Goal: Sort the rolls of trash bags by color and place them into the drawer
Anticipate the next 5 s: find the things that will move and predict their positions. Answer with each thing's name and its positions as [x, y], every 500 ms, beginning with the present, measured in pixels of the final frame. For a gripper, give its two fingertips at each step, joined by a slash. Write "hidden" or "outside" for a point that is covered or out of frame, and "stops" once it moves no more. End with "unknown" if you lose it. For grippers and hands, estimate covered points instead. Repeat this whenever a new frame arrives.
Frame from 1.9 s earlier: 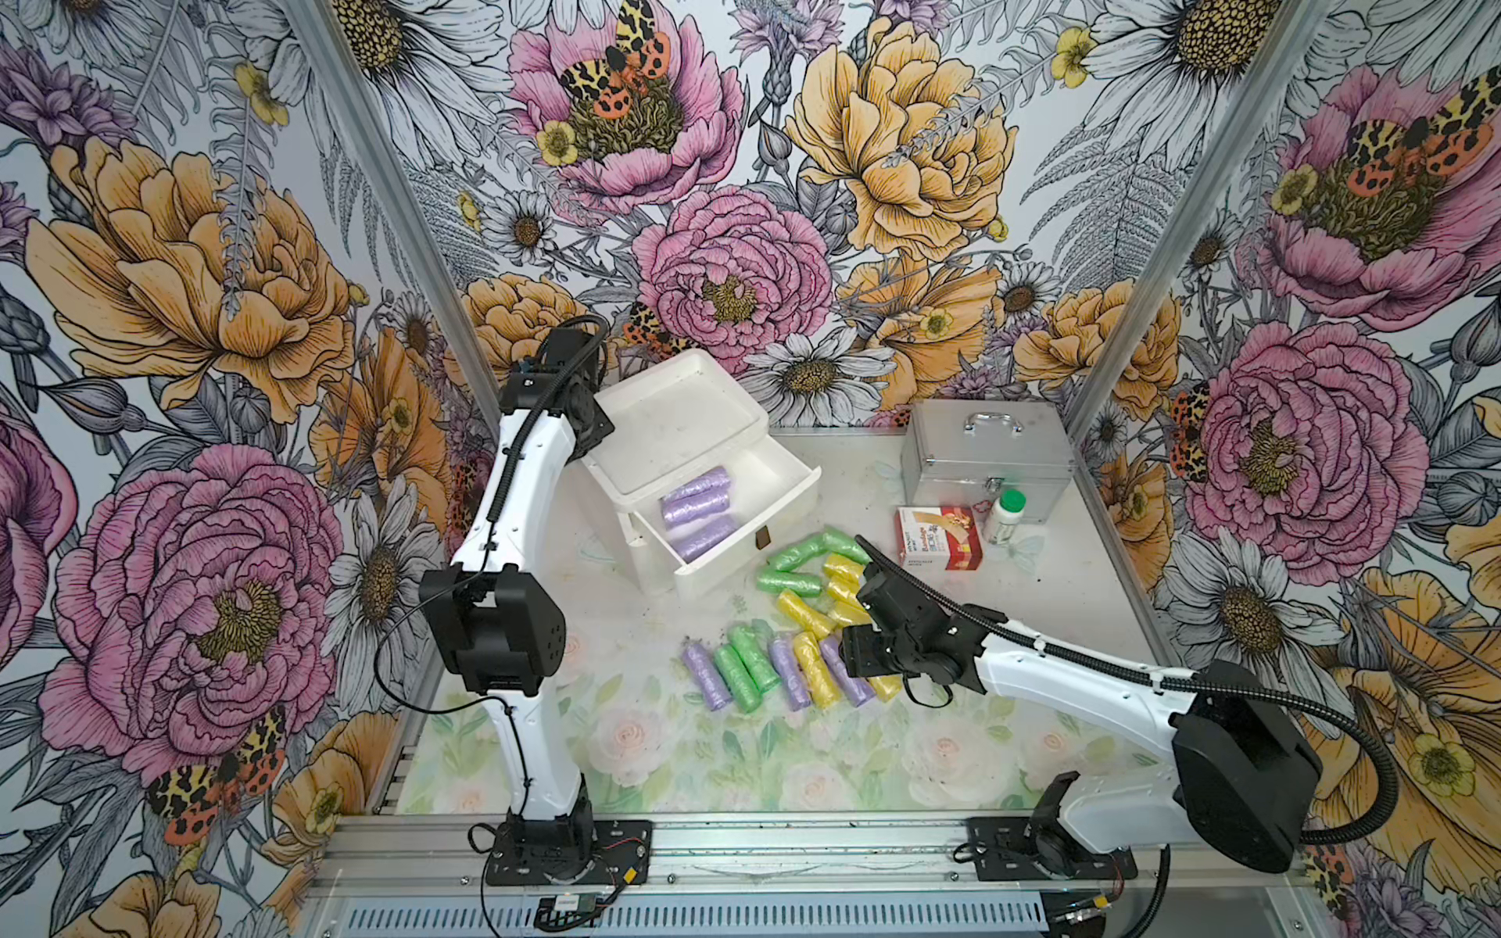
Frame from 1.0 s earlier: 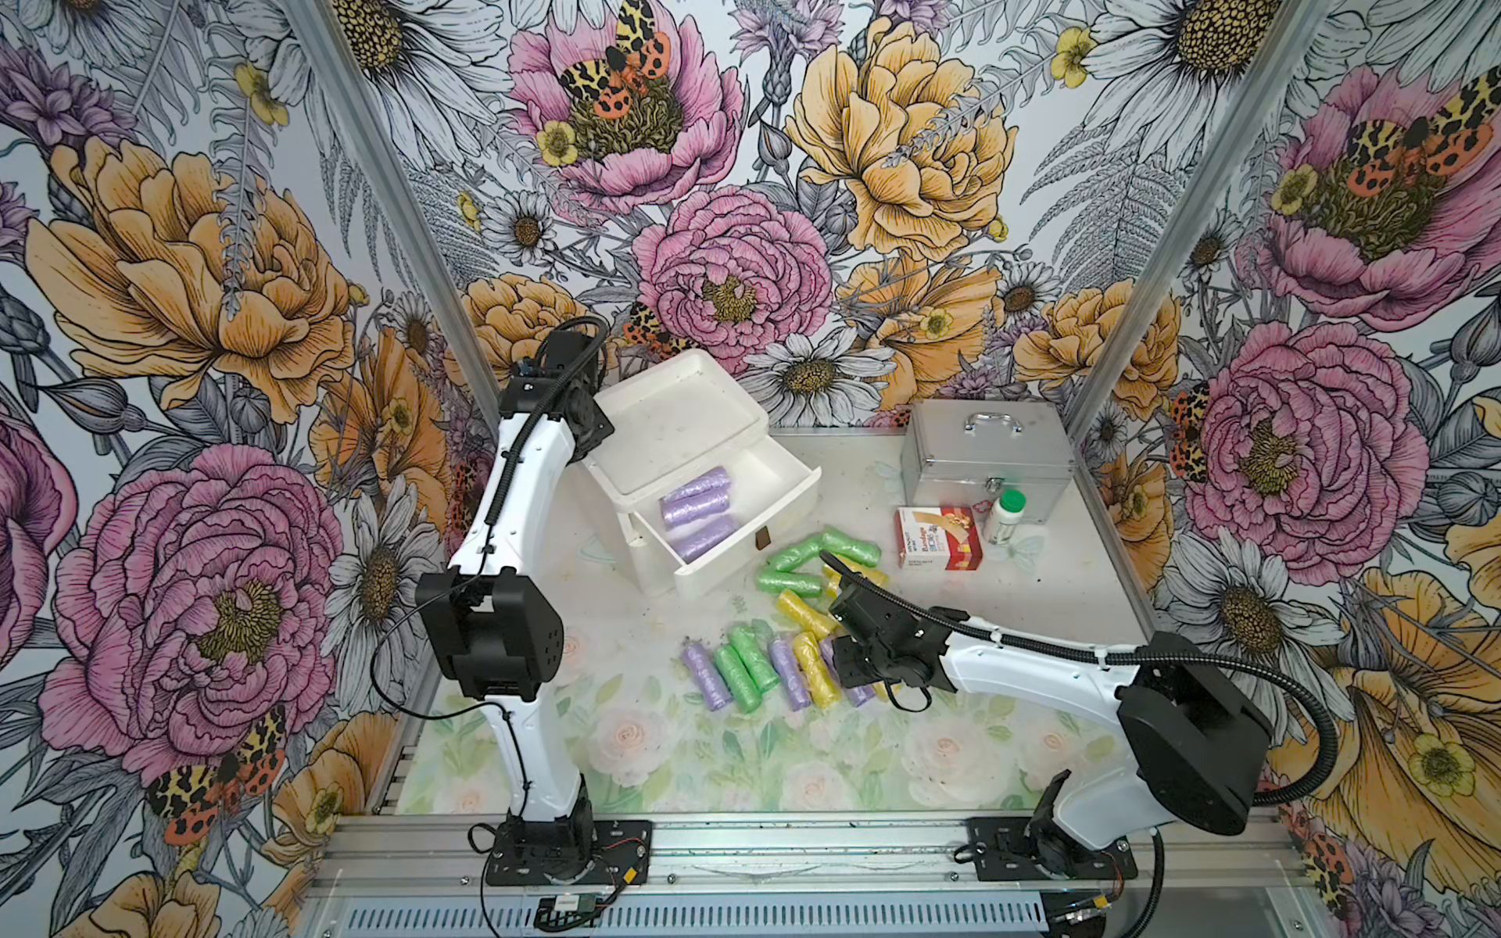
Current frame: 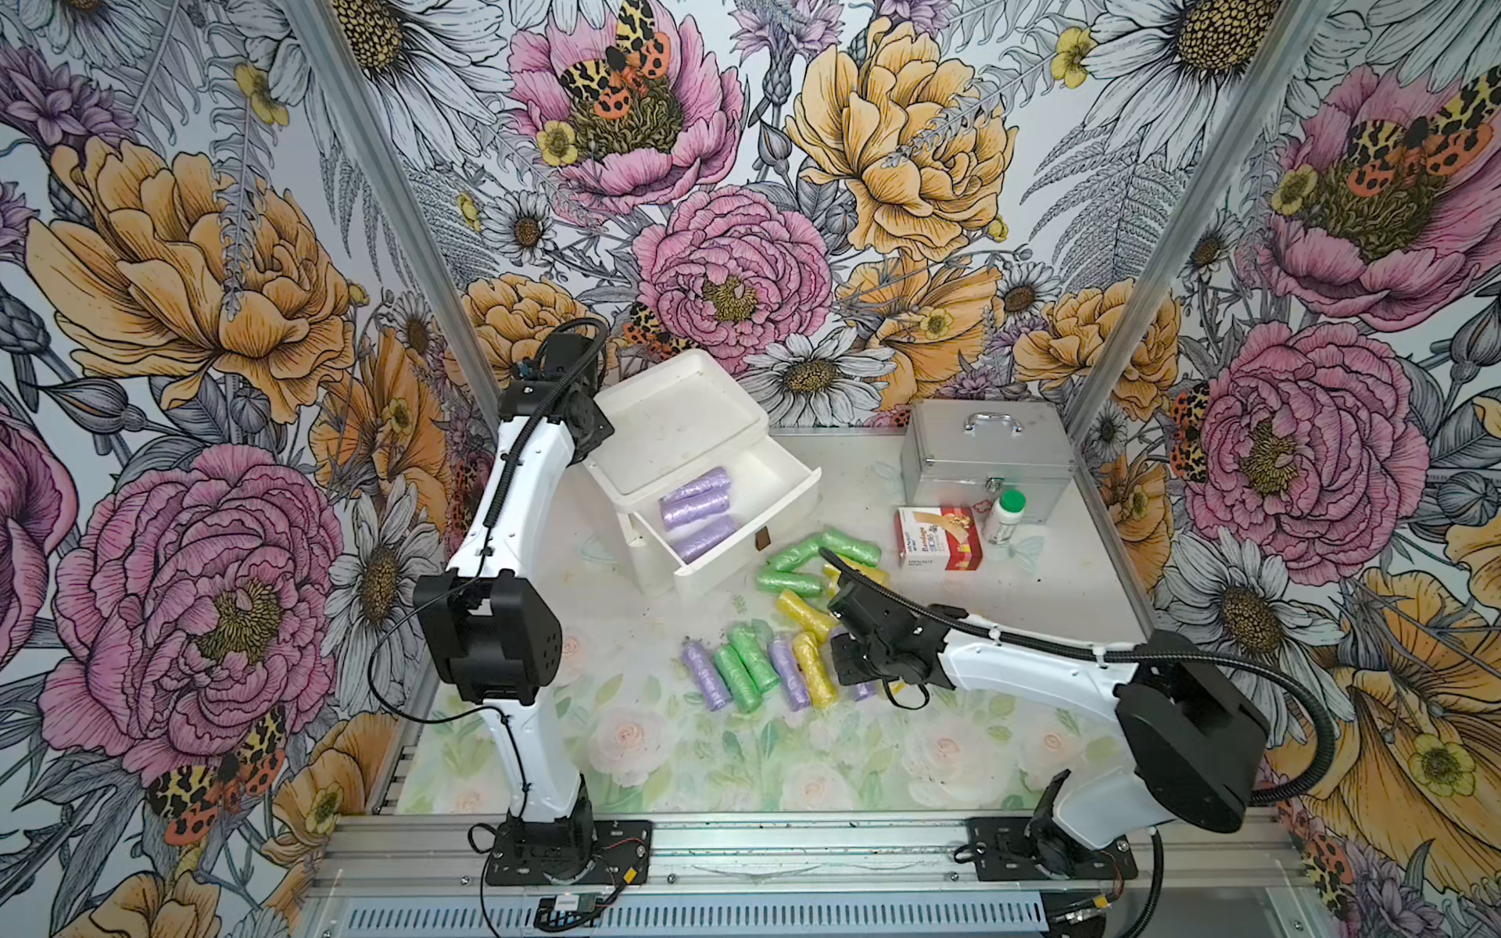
purple trash bag roll: [849, 666] [875, 584] [826, 464] [784, 471] [743, 478] [743, 496] [762, 501] stops
robot's right gripper: [839, 658]/[855, 655] [862, 576]/[878, 578] [813, 451]/[825, 463] [760, 447]/[768, 462] [742, 453]/[749, 470] [741, 453]/[759, 493] [789, 485]/[818, 507] [790, 641]/[824, 636] [773, 684]/[802, 667] [779, 683]/[803, 666] [790, 678]/[804, 669]

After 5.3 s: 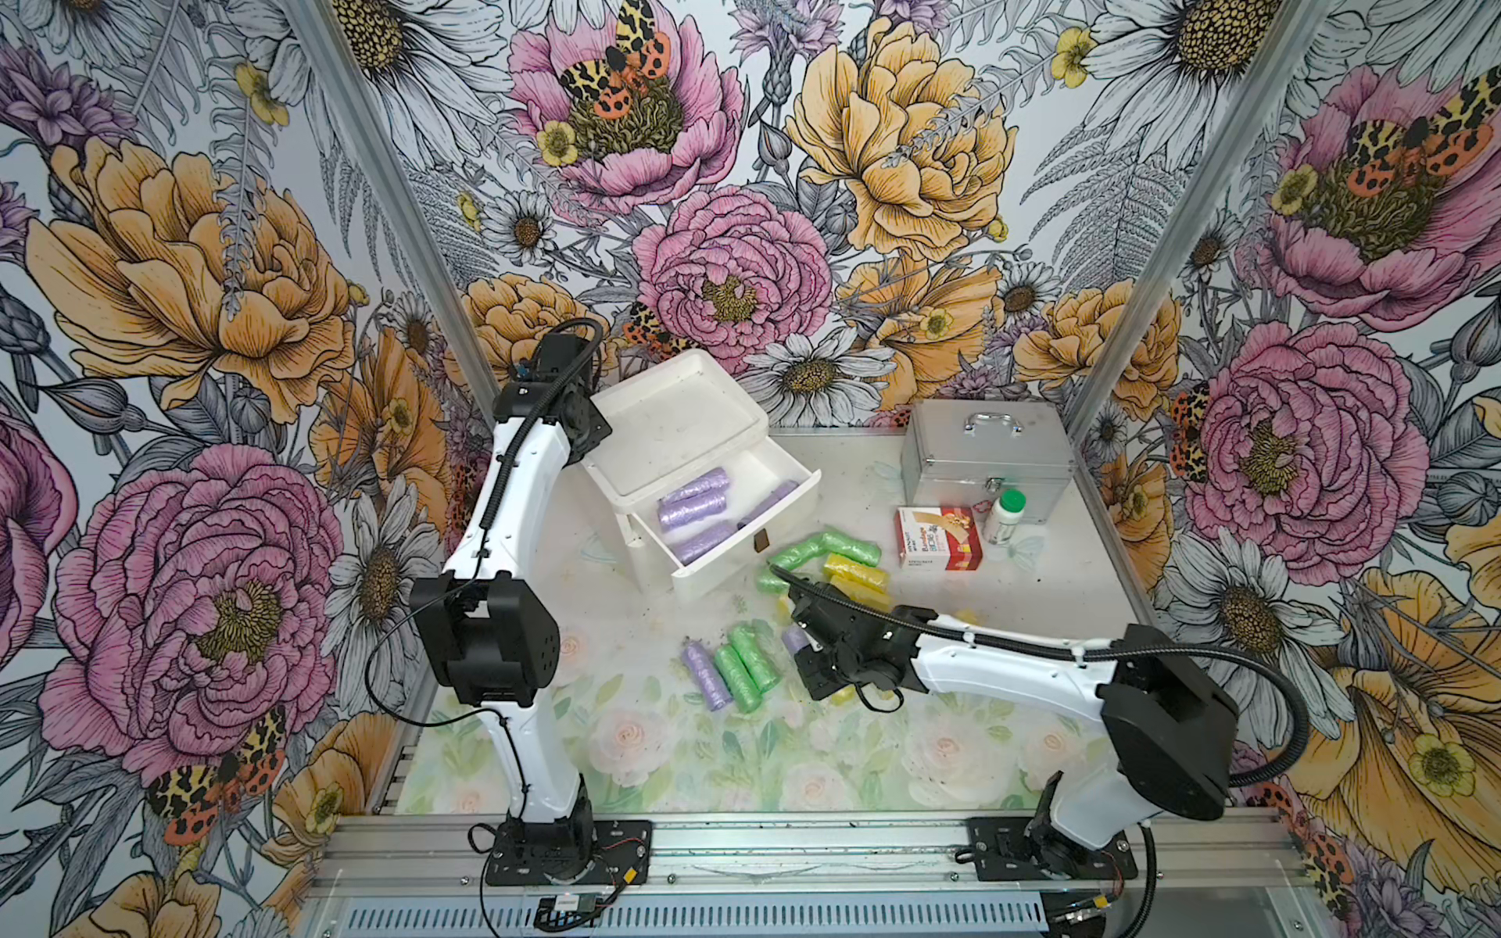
purple trash bag roll: [804, 659] [797, 525] [769, 469] [750, 488] stops
robot's right gripper: [803, 669]/[816, 663] [789, 533]/[803, 534] [758, 469]/[769, 479] [742, 458]/[761, 486] [734, 484]/[764, 500] [711, 678]/[743, 653] [696, 713]/[722, 681] [689, 708]/[712, 675] [699, 688]/[722, 657] [693, 687]/[710, 664] [698, 689]/[705, 679]

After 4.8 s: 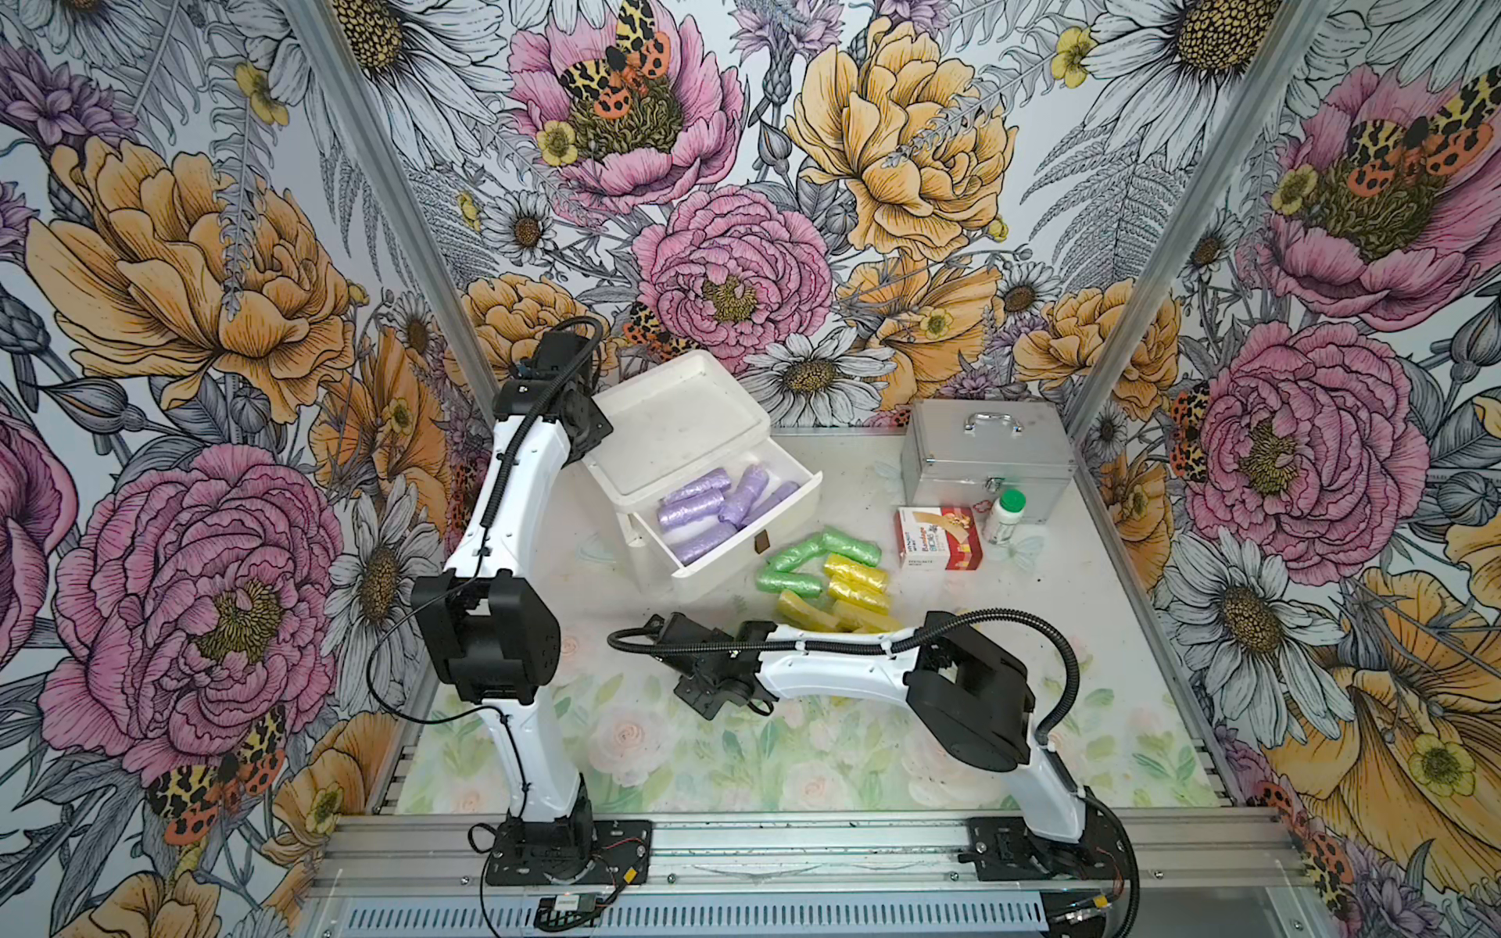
purple trash bag roll: hidden [688, 668] [677, 617] [728, 485] [751, 461] [749, 477] [736, 481] stops
robot's right gripper: [696, 683]/[704, 672] [683, 684]/[691, 673] [670, 637]/[679, 627] [718, 470]/[730, 469] [746, 459]/[757, 467] [734, 471]/[748, 486] [720, 451]/[747, 479] [696, 446]/[728, 466] [755, 521]/[766, 523] [789, 551]/[790, 551] [785, 554]/[786, 554]

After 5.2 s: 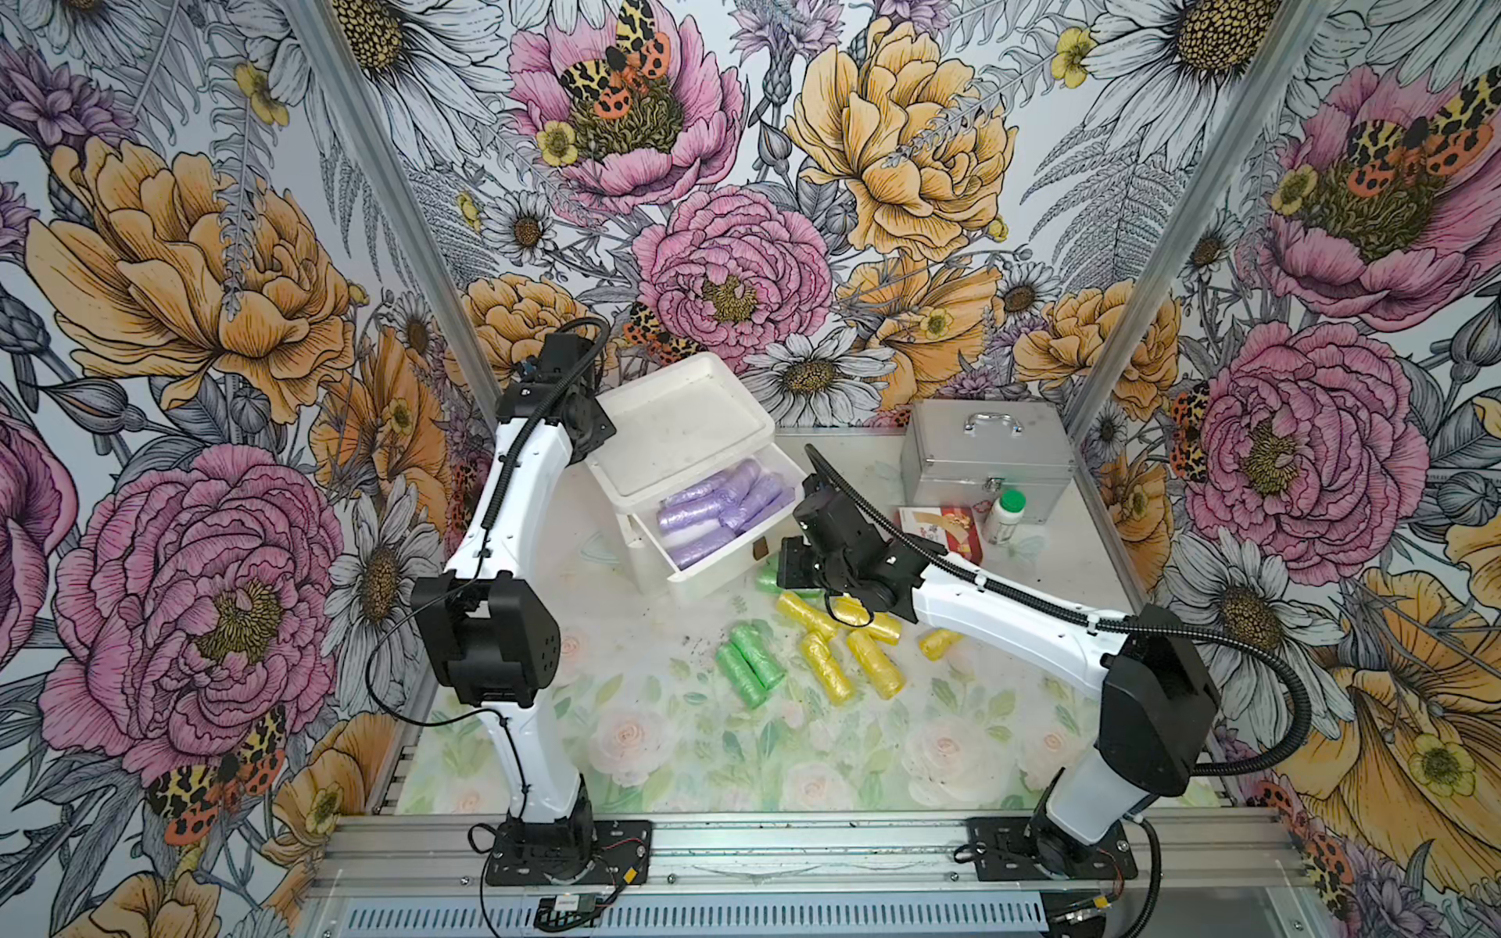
white drawer with brown handle: [722, 511] [722, 511] [718, 502] [707, 491] [689, 465] stops
robot's right gripper: [784, 556]/[785, 556] [771, 543]/[772, 543] [765, 545]/[766, 545] [758, 536]/[758, 536] [712, 495]/[712, 495] [724, 503]/[751, 509] [744, 543]/[763, 560] [727, 521]/[741, 536] [716, 514]/[729, 528] [712, 520]/[719, 529] [717, 527]/[717, 528]

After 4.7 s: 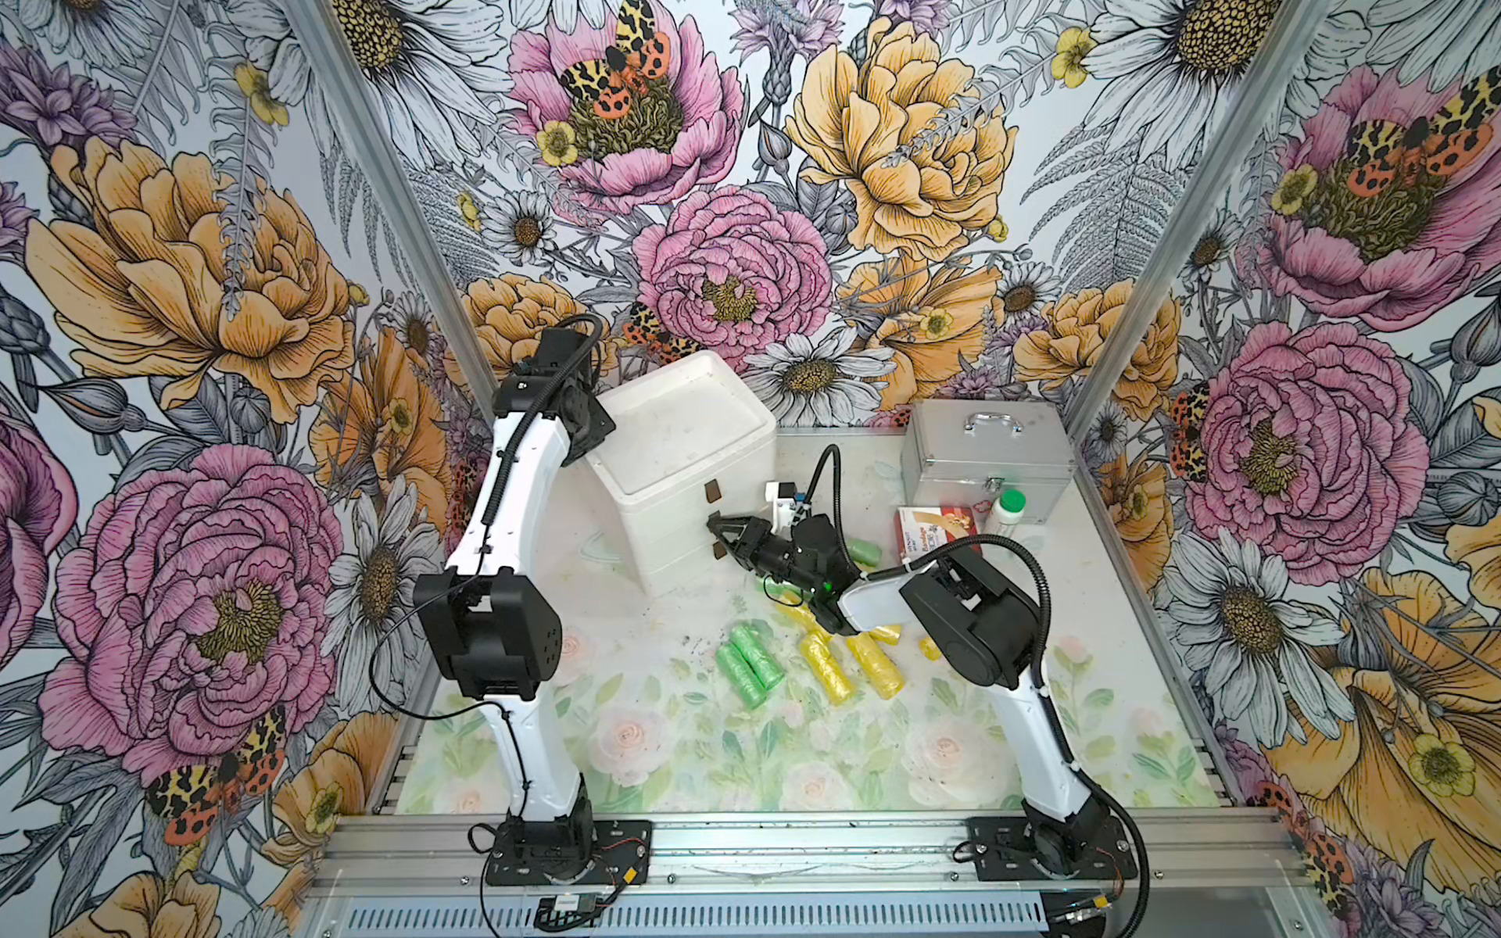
white drawer with brown handle: [694, 497] [704, 510] [715, 525] [724, 536] stops
yellow trash bag roll: [947, 633] [947, 633] [947, 633] [947, 633] [947, 633] [947, 633] [947, 635] [947, 635] [914, 591] [880, 547] [842, 513]
robot's right gripper: [711, 520]/[716, 526] [725, 532]/[725, 533] [756, 565]/[756, 565] [764, 578]/[765, 578] [793, 569]/[821, 574] [899, 603]/[943, 622] [926, 606]/[958, 634] [941, 616]/[973, 647] [938, 635]/[962, 655] [931, 602]/[938, 607] [822, 506]/[827, 511]

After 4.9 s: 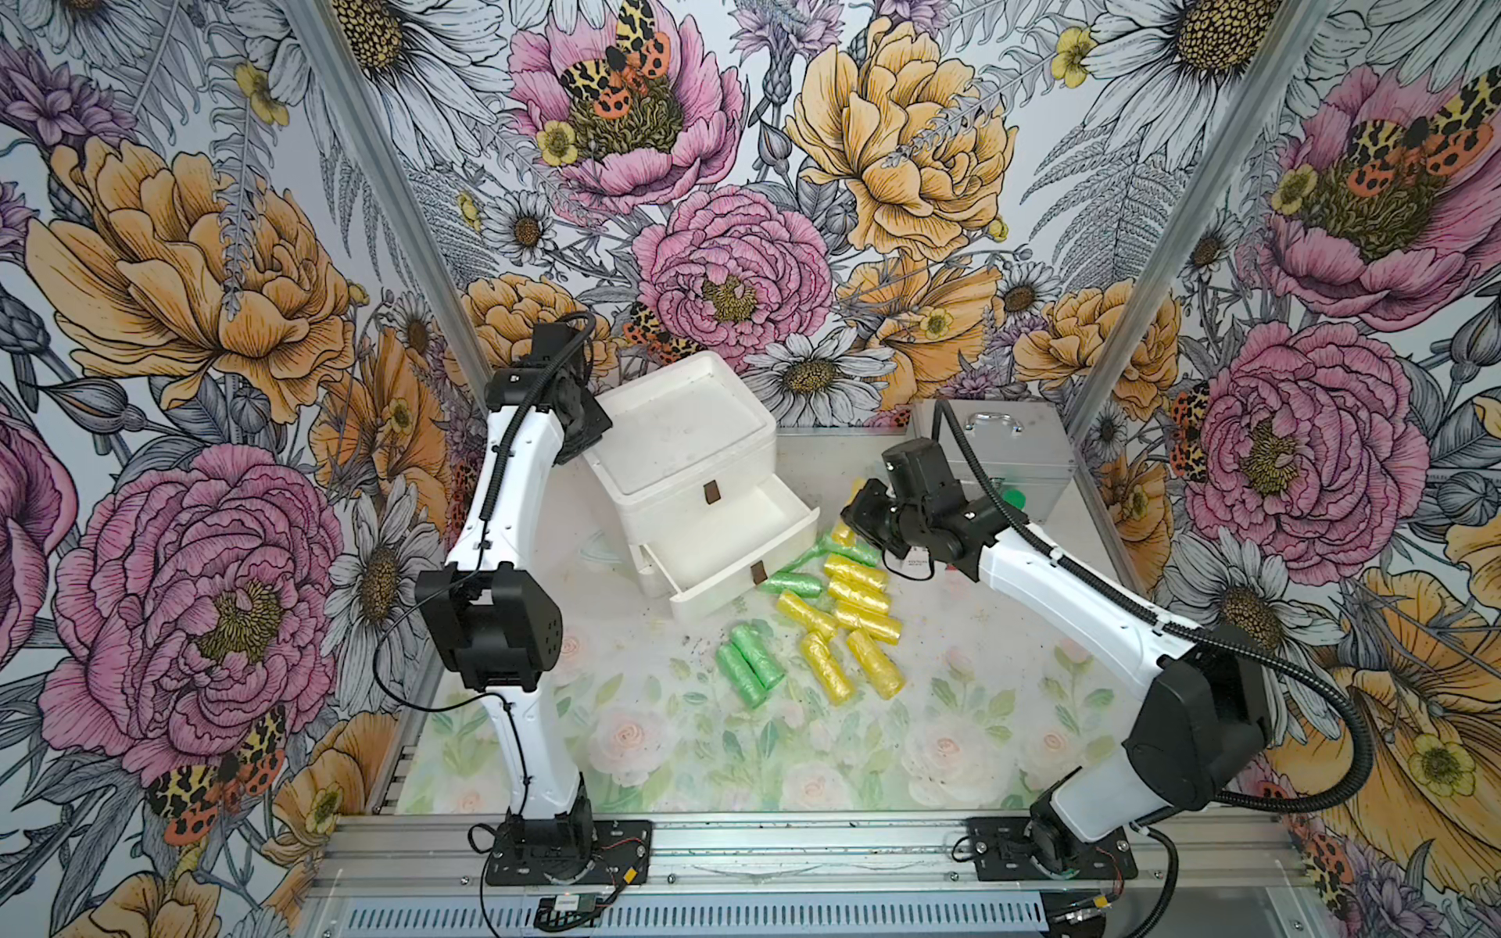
yellow trash bag roll: [854, 511] [797, 520] [742, 529] [722, 544] stops
yellow trash bag roll: [873, 664] [873, 664] [873, 664] [873, 664] [873, 664] [873, 664] [875, 665] [843, 577] [784, 512] [727, 511] [694, 537]
robot's right gripper: [844, 513]/[850, 518] [767, 501]/[772, 507] [728, 506]/[746, 536] [724, 489]/[750, 529] [826, 557]/[861, 566] [844, 650]/[878, 642] [858, 662]/[872, 658] [835, 559]/[846, 559] [778, 504]/[786, 513] [727, 494]/[733, 506] [709, 496]/[727, 531]

